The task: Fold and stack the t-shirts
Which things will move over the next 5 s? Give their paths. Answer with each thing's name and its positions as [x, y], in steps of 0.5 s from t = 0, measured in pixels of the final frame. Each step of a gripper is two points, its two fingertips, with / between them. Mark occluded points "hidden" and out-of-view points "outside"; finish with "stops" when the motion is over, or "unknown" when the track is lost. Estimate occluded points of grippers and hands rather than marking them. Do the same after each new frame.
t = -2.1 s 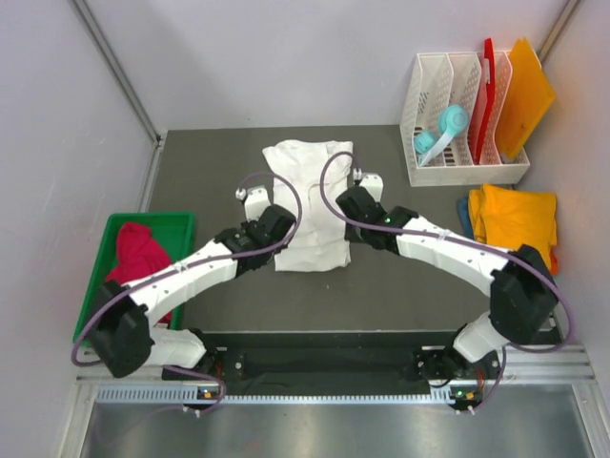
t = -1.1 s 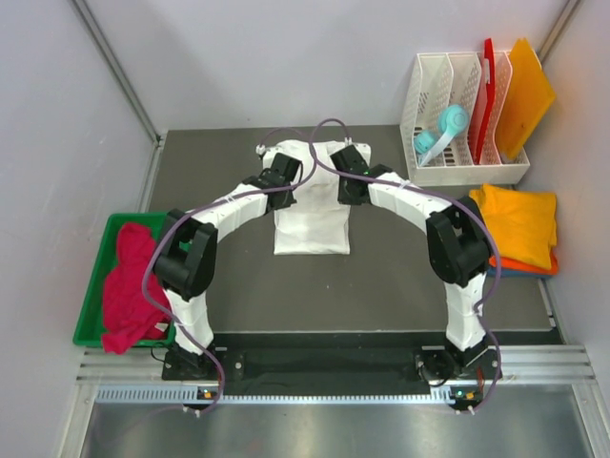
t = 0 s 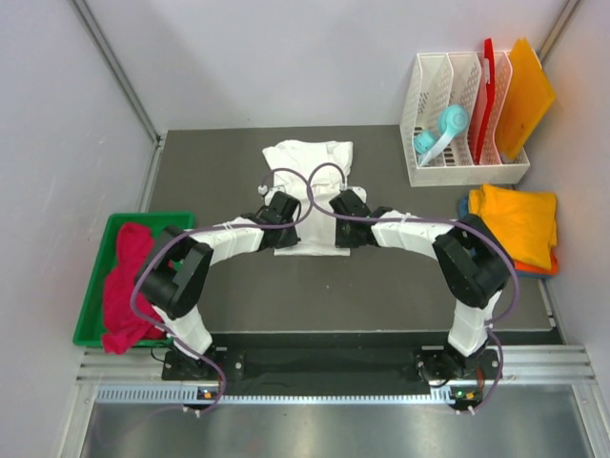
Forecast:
white t-shirt: [311, 197] [311, 203] [312, 216] [313, 228] [314, 233] [315, 234] [315, 234] [313, 235] [310, 236] [311, 239] [315, 243]
robot's left gripper: [291, 241]/[294, 241] [294, 252]/[295, 251] [295, 287]/[296, 287] [269, 301]/[294, 296] [270, 302]/[293, 296] [275, 298]/[287, 294] [286, 293]/[291, 291] [291, 295]/[291, 295] [291, 299]/[291, 299] [289, 302]/[289, 302] [288, 304]/[288, 304]
robot's right gripper: [340, 243]/[340, 243] [340, 251]/[340, 251] [346, 279]/[346, 279] [353, 286]/[368, 287] [365, 295]/[380, 295] [365, 294]/[379, 294] [365, 293]/[379, 293] [366, 296]/[382, 296] [361, 286]/[376, 287] [360, 286]/[361, 286] [358, 295]/[362, 296]

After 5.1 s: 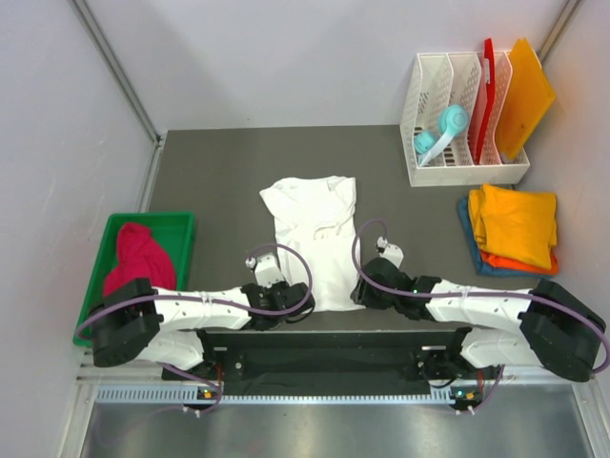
white t-shirt: [315, 243] [315, 243] [316, 244] [317, 245] [318, 246] [319, 247] [318, 248] [314, 249] [313, 238] [313, 224] [312, 219]
robot's left gripper: [288, 304]/[289, 304] [274, 314]/[290, 309] [275, 314]/[289, 310] [280, 313]/[285, 311] [284, 311]/[291, 308] [287, 310]/[293, 308] [290, 316]/[290, 316] [281, 310]/[281, 310] [279, 274]/[279, 274] [273, 218]/[273, 218] [276, 195]/[276, 195]
robot's right gripper: [354, 295]/[363, 297] [364, 303]/[375, 306] [360, 302]/[362, 302] [362, 304]/[362, 304] [362, 306]/[362, 306] [364, 307]/[364, 307] [367, 310]/[367, 310] [362, 299]/[362, 299] [361, 260]/[361, 260] [351, 207]/[351, 207] [347, 188]/[347, 188]

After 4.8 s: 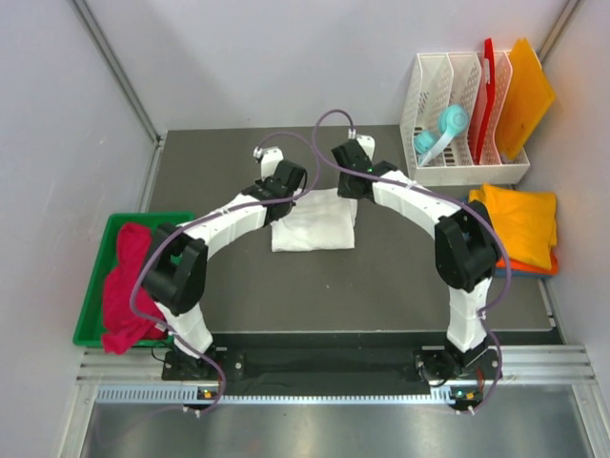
robot's left gripper: [276, 200]/[276, 200] [275, 194]/[275, 194] [261, 183]/[281, 177] [289, 217]/[296, 216] [293, 242]/[299, 240] [271, 238]/[303, 233] [215, 239]/[249, 226] [217, 232]/[251, 226] [282, 243]/[316, 246] [289, 254]/[322, 258] [292, 264]/[325, 270]
robot's right gripper: [348, 191]/[348, 191] [344, 188]/[344, 188] [343, 185]/[349, 185] [337, 221]/[337, 221] [341, 235]/[341, 235] [342, 214]/[369, 213] [368, 227]/[406, 224] [408, 220]/[449, 222] [457, 223]/[493, 236] [436, 213]/[470, 220] [438, 210]/[472, 217]

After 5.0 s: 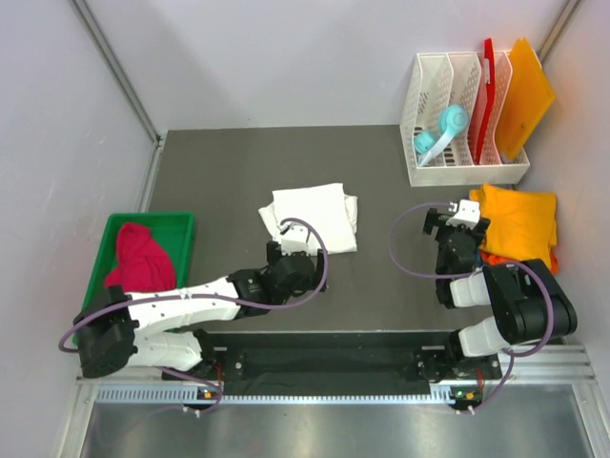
robot's left gripper: [292, 264]/[325, 270] [285, 266]/[319, 270] [283, 278]/[315, 268] [303, 270]/[337, 263] [276, 246]/[309, 239] [284, 230]/[310, 226] [296, 229]/[300, 228] [288, 231]/[310, 225] stops
robot's right gripper: [438, 210]/[472, 216] [438, 209]/[472, 216] [434, 210]/[468, 214] [411, 156]/[444, 144] [431, 195]/[462, 182] [388, 225]/[410, 210] [381, 219]/[405, 204] [373, 210]/[397, 198] [359, 218]/[382, 206] [343, 225]/[365, 214] [336, 217]/[359, 208]

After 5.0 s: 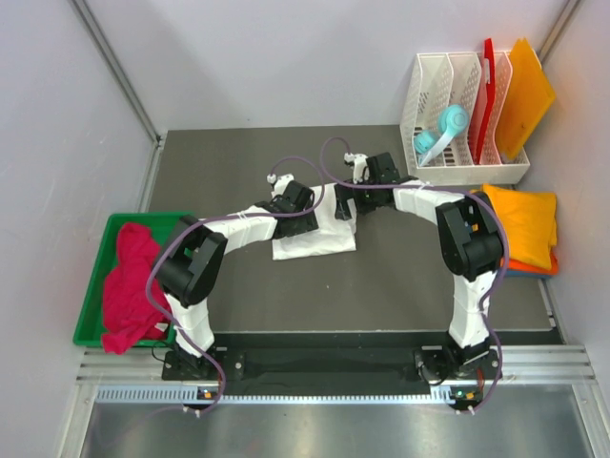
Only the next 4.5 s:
white t-shirt: [312, 221] [312, 222] [312, 223] [335, 222] [388, 210] [443, 203] [488, 199] [503, 202] [505, 207] [507, 212]
robot's left gripper: [288, 232]/[312, 226] [288, 232]/[311, 226] [288, 232]/[311, 226] [283, 231]/[313, 225] [270, 232]/[302, 225] [280, 248]/[312, 243] [287, 256]/[319, 253] [289, 262]/[321, 260] [295, 267]/[327, 266] [305, 271]/[337, 272]
robot's right gripper: [336, 217]/[358, 208] [337, 217]/[354, 211] [346, 221]/[346, 221] [369, 212]/[369, 212] [411, 196]/[411, 196] [473, 186]/[473, 186] [529, 185]/[529, 185] [554, 203]/[555, 203] [553, 229]/[553, 229] [537, 208]/[577, 211]

